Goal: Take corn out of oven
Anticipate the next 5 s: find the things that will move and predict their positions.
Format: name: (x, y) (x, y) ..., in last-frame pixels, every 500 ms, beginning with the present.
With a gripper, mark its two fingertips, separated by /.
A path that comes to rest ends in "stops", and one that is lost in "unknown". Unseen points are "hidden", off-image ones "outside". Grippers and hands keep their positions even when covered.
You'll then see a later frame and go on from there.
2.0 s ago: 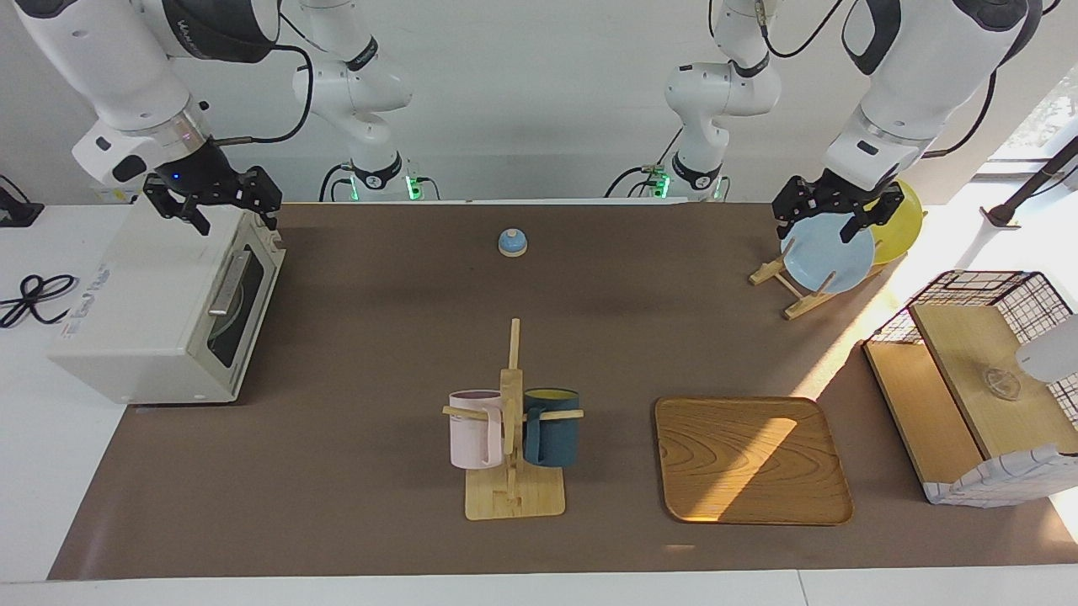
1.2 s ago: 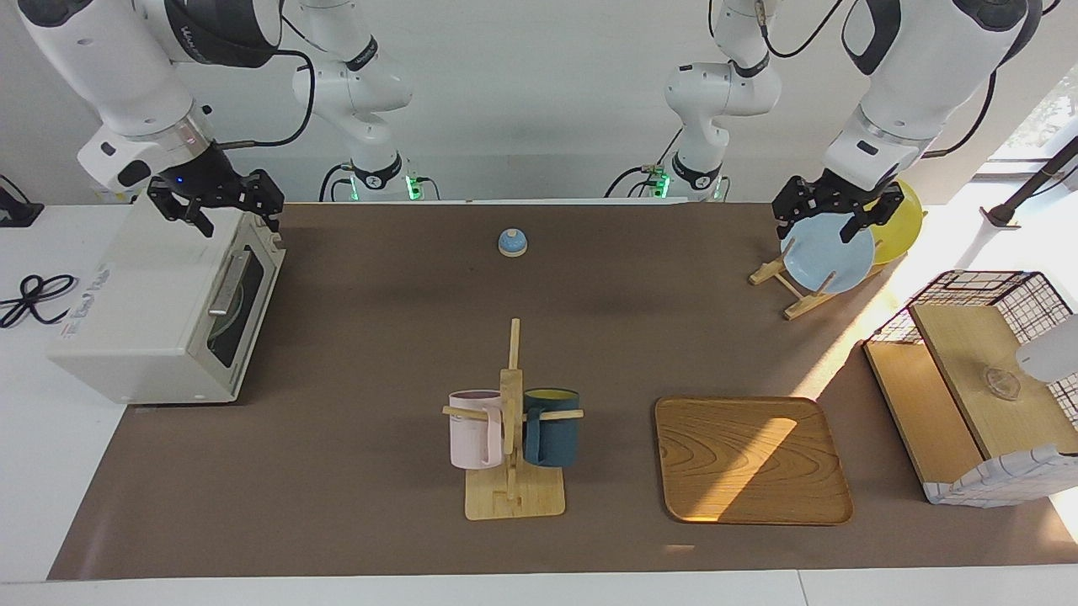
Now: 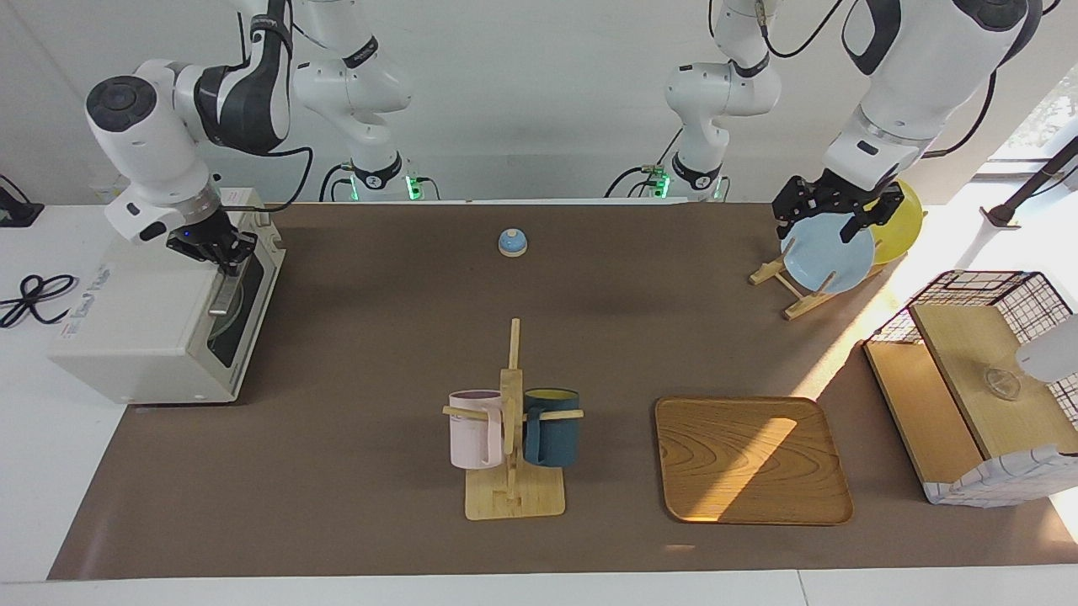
oven door with glass window: (237, 306) (239, 306) (250, 308) (284, 321) (291, 328) stops
pale green plate: hidden hidden (212, 308) (230, 310) (236, 312) (241, 313) (241, 313) (241, 313) (252, 318) (339, 320) (435, 315)
yellow corn cob: hidden hidden (209, 303) (227, 300) (237, 301) (246, 303) (246, 303) (246, 303) (260, 309) (331, 313) (429, 310)
robot's right gripper: (230, 271)/(230, 271) (233, 273)/(233, 273) (307, 298)/(307, 298) (336, 323)/(337, 323) (342, 325)/(342, 325) (350, 324)/(351, 324) (310, 303)/(326, 304) (284, 307)/(310, 307) (300, 309)/(302, 309) (406, 306)/(407, 306) (530, 316)/(531, 316)

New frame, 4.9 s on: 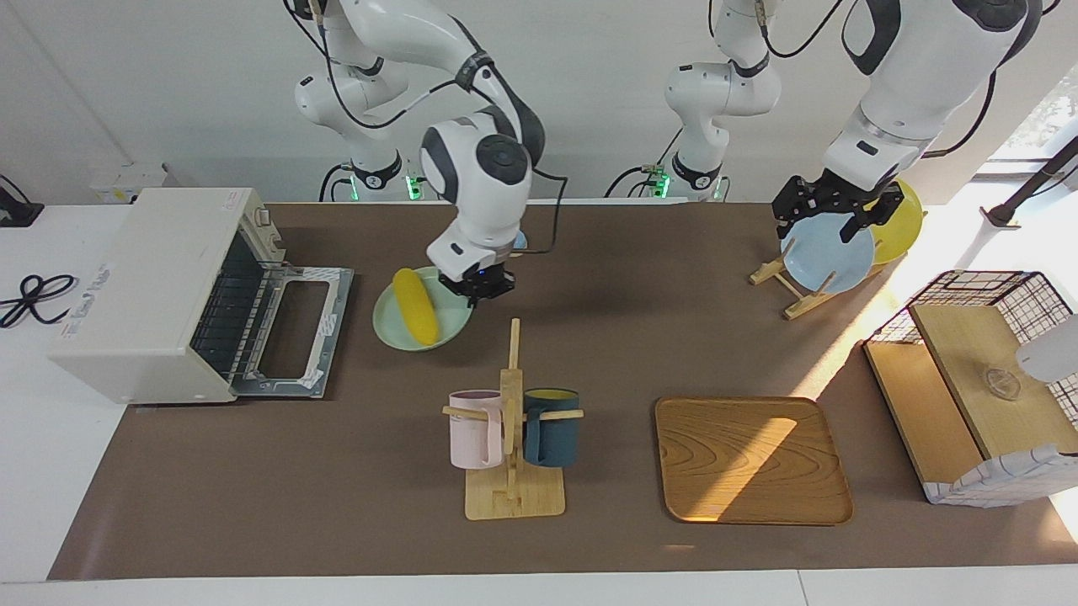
oven door with glass window: (295, 332) (295, 332) (295, 332) (295, 332) (295, 332) (295, 332) (292, 329) (268, 313) (237, 306) stops
pale green plate: (421, 311) (504, 333) stops
yellow corn cob: (414, 306) (500, 330) (501, 330) (502, 330) (502, 330) (502, 330) (502, 330) (517, 331) (612, 349) (723, 412) (766, 458)
robot's left gripper: (785, 235)/(844, 237) (786, 235)/(845, 238) (771, 241)/(830, 245) (665, 256)/(719, 259) (525, 282)/(573, 282) (478, 330)/(522, 329) (477, 337)/(519, 335) (492, 341)/(517, 340) (612, 350)/(640, 347) (755, 414)/(784, 410) (757, 482)/(786, 479)
robot's right gripper: (515, 311)/(517, 311) (540, 331)/(552, 334) (503, 338)/(504, 338) (404, 330)/(405, 331) (359, 334)/(360, 334) (345, 332)/(346, 332) (339, 327)/(340, 327) (259, 280)/(260, 280) (243, 225)/(243, 225) (252, 225)/(266, 225) (231, 224)/(290, 223)

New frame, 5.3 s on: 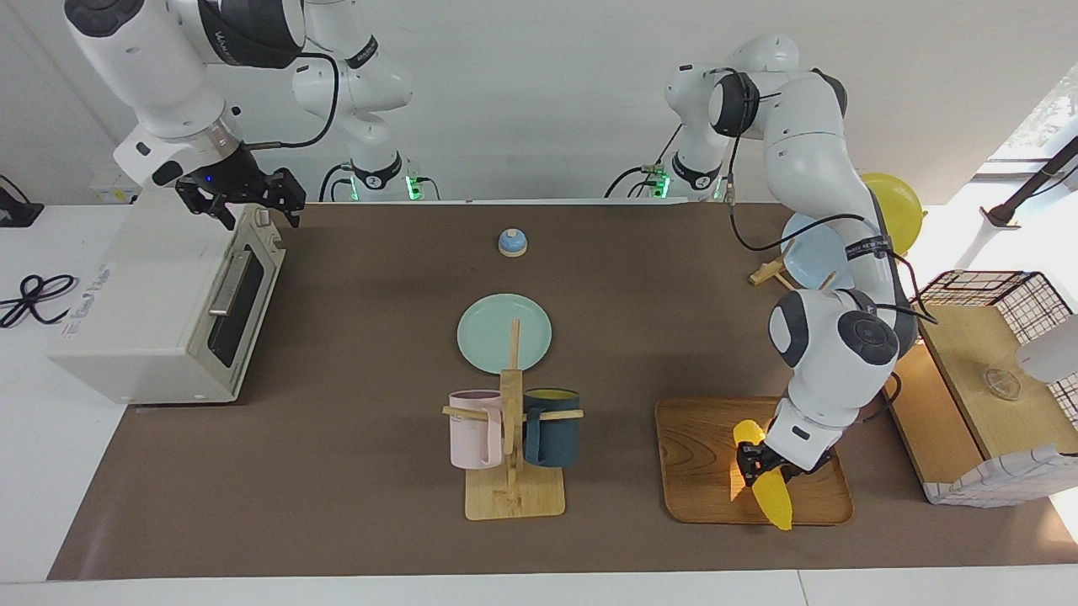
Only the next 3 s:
robot's left gripper: (753, 483)/(782, 482) (746, 477)/(798, 476) (777, 408)/(834, 407) (802, 268)/(860, 266) (781, 233)/(834, 231) (782, 239)/(835, 236) (777, 248)/(830, 246)

